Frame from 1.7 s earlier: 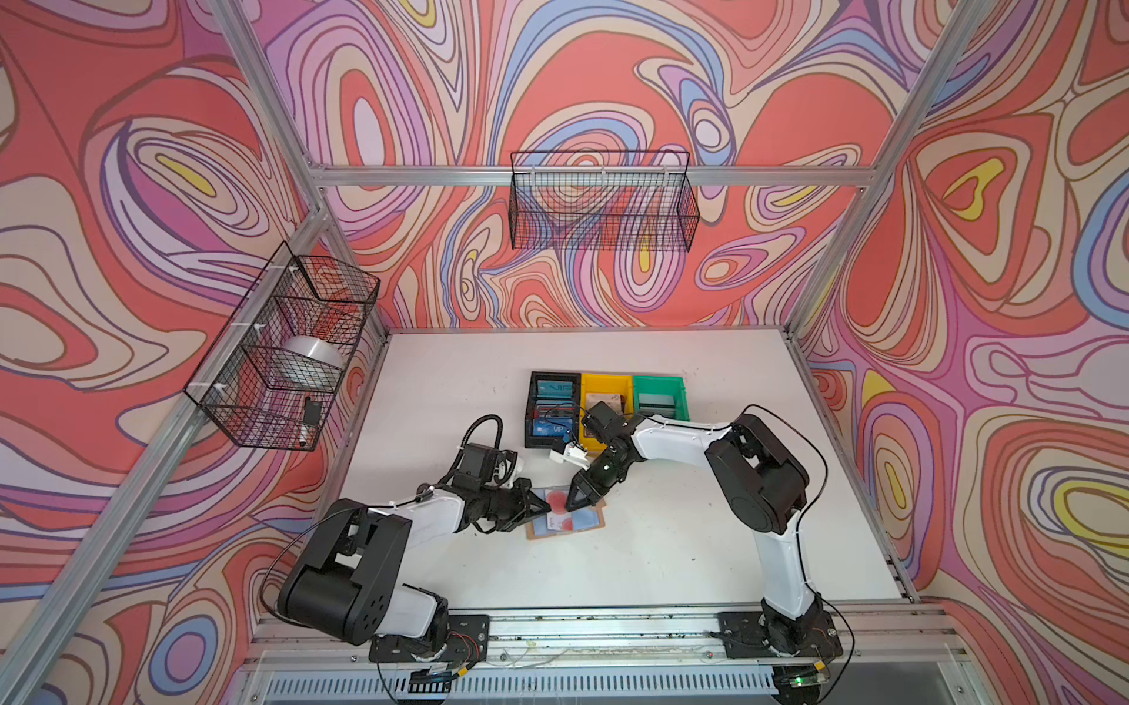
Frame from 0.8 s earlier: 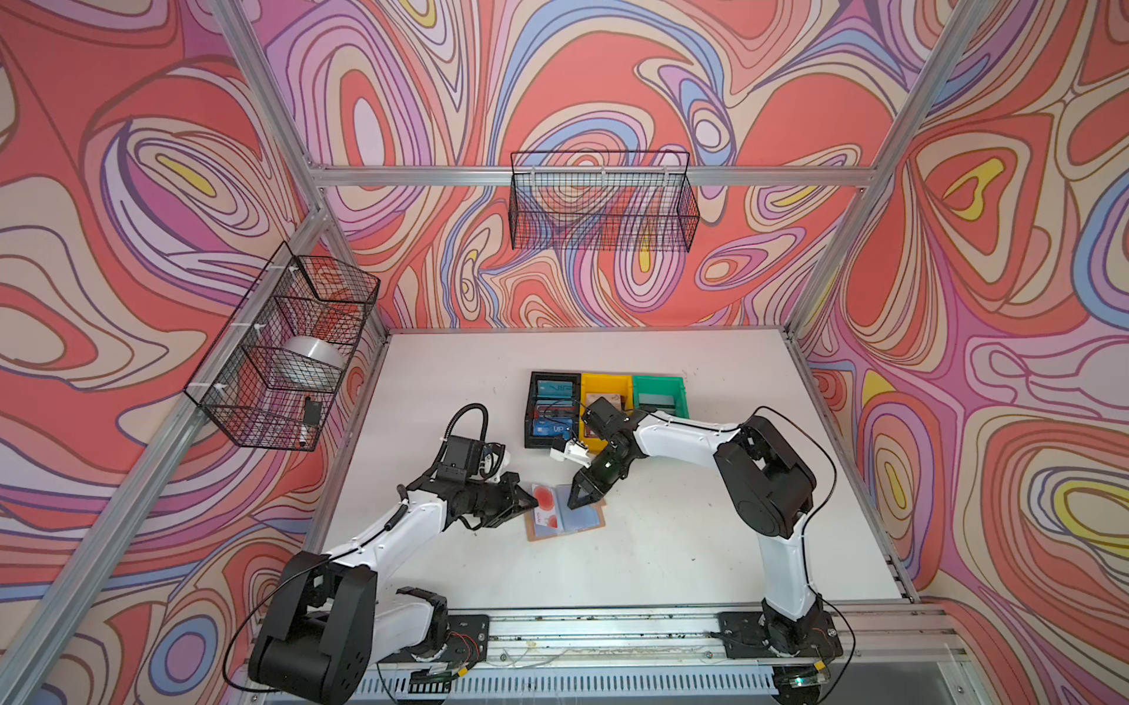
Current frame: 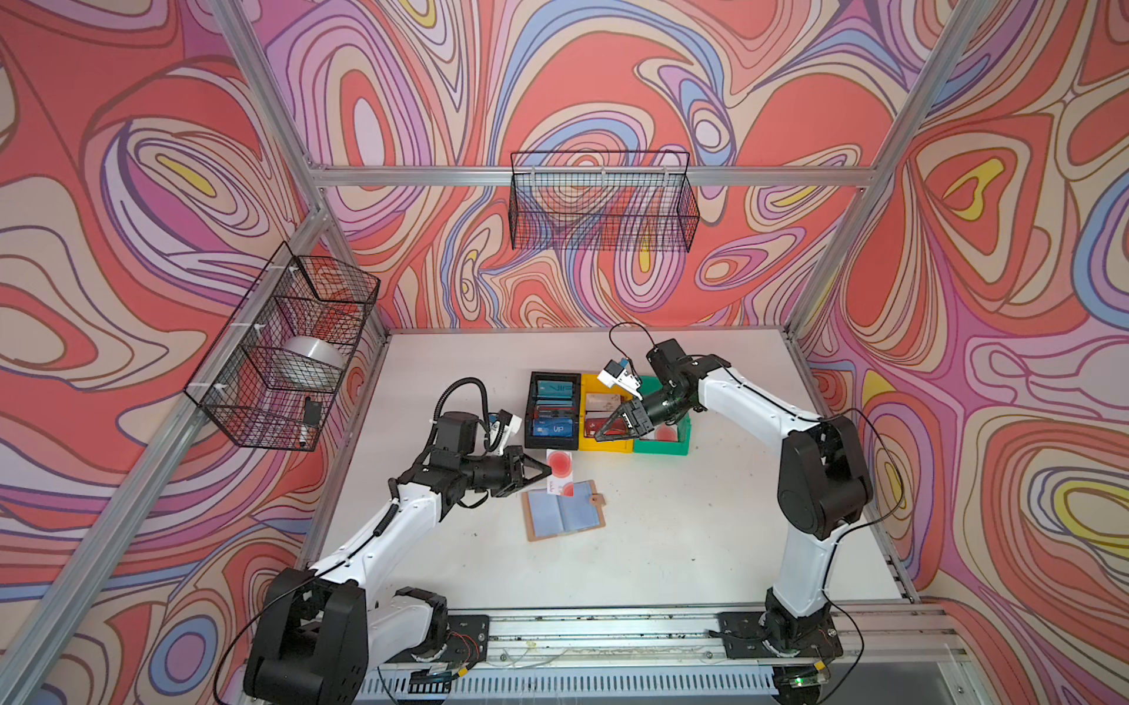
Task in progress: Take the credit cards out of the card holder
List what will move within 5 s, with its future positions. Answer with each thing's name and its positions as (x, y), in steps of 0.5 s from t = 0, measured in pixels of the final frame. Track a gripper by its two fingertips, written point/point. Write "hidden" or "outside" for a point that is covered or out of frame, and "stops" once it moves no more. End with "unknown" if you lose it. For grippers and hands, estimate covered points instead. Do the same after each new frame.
red and white credit card: (559, 472) (579, 456) (585, 452) (584, 452) (585, 448) (585, 432) (583, 400) (584, 381) stops
robot's left gripper: (550, 471)/(550, 471) (571, 451)/(571, 451) (574, 451)/(574, 451) (572, 452)/(574, 451) (562, 451)/(566, 449) (560, 453)/(565, 449) (558, 439)/(563, 436) (560, 417)/(566, 415) (567, 411)/(575, 411) (566, 404)/(574, 404) (567, 400)/(575, 400)
robot's right gripper: (596, 438)/(597, 438) (593, 445)/(592, 448) (588, 452)/(587, 453) (586, 454)/(586, 454) (588, 452)/(588, 452) (587, 433)/(587, 433) (584, 401)/(585, 401) (586, 382)/(586, 382) stops

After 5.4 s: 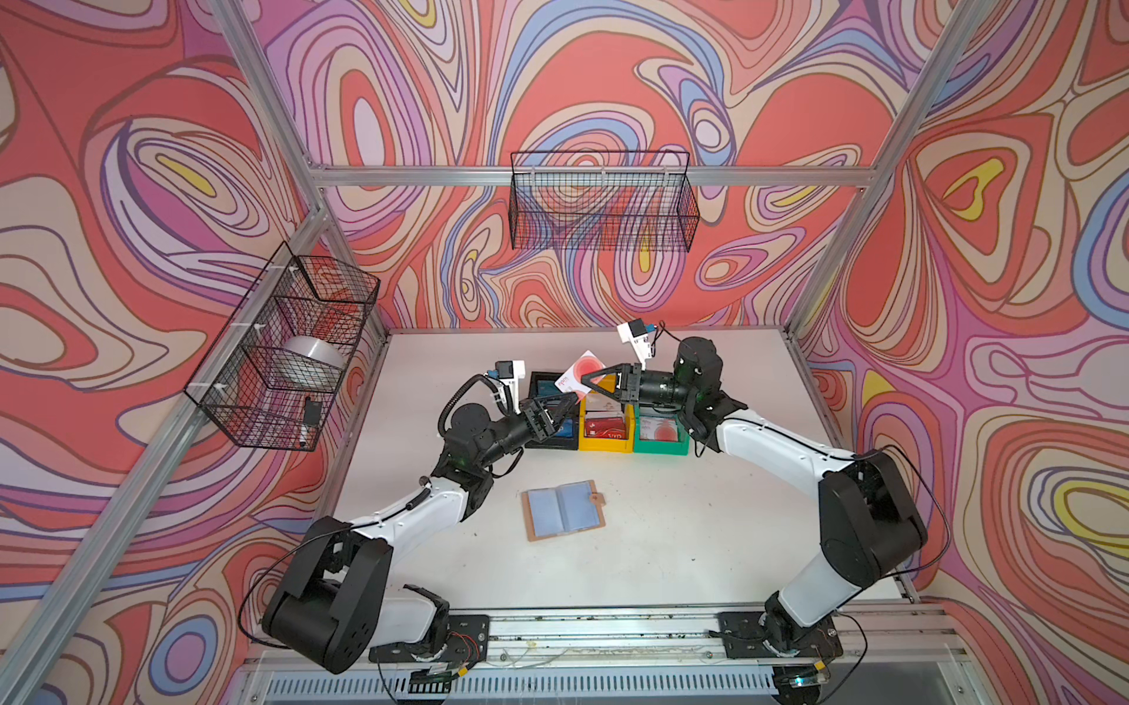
red and white credit card: (580, 374) (579, 375) (578, 375) (581, 382) (591, 400) (598, 435) (611, 438) (615, 440) (616, 441) (622, 438) (639, 430)
robot's left gripper: (569, 397)/(576, 397) (575, 395)/(578, 395) (576, 395)/(576, 395) (569, 395)/(569, 395) (580, 413)/(580, 413) (586, 449)/(586, 449) (599, 443)/(599, 443) (601, 445)/(601, 445) (602, 446)/(602, 446) (593, 444)/(599, 441) (561, 441)/(577, 433)
robot's right gripper: (582, 379)/(582, 379) (579, 381)/(580, 381) (578, 383)/(579, 384) (594, 388)/(598, 387) (631, 392)/(633, 387) (632, 409)/(633, 404) (628, 424)/(627, 421) (622, 431)/(620, 429) (620, 436)/(619, 435) (618, 437)/(618, 437) (638, 430)/(638, 430)

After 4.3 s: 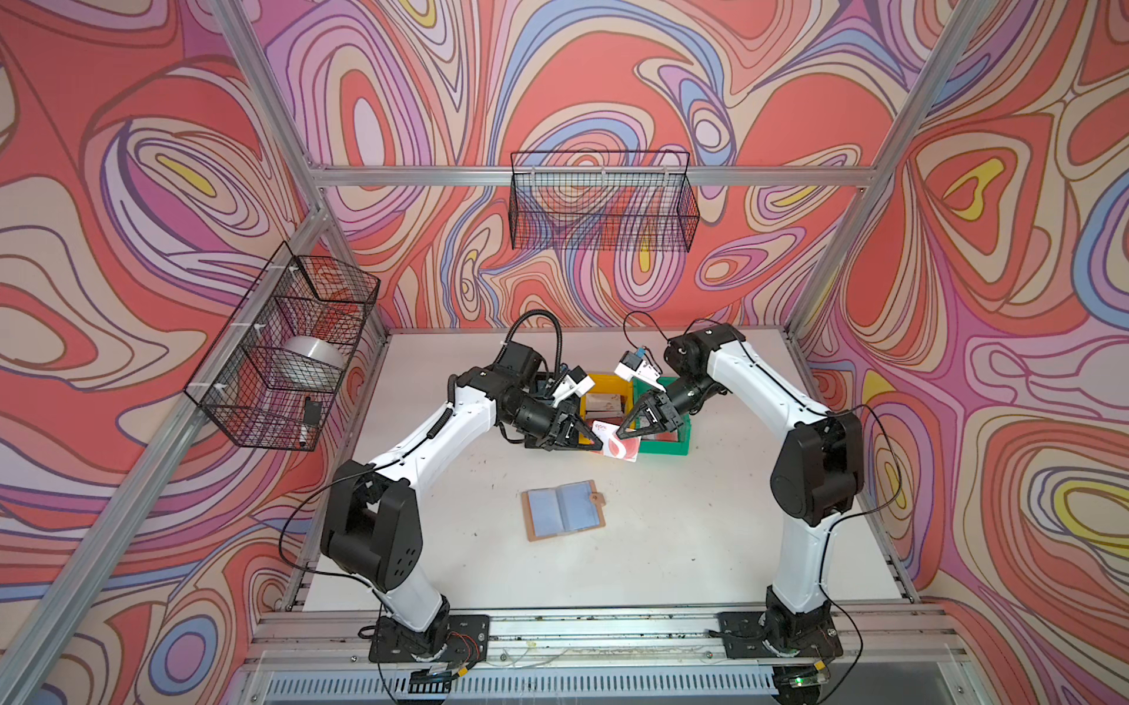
red and white credit card: (616, 441) (632, 433) (649, 425) (665, 418) (661, 419) (658, 425) stops
robot's left gripper: (601, 446)/(601, 446) (571, 441)/(585, 434) (559, 441)/(576, 433) (560, 438)/(577, 429) (560, 440)/(578, 430) (560, 439)/(578, 429) (558, 441)/(577, 430) (556, 439)/(575, 430) (531, 417)/(558, 412) (499, 407)/(534, 405) (449, 404)/(494, 402)
robot's right gripper: (619, 436)/(619, 436) (624, 437)/(624, 437) (658, 404)/(658, 404) (667, 413)/(668, 413) (663, 413)/(663, 413) (658, 417)/(658, 417) (658, 422)/(659, 421) (657, 414)/(663, 408) (679, 366)/(694, 358) (695, 389)/(727, 385) (711, 418)/(744, 418)

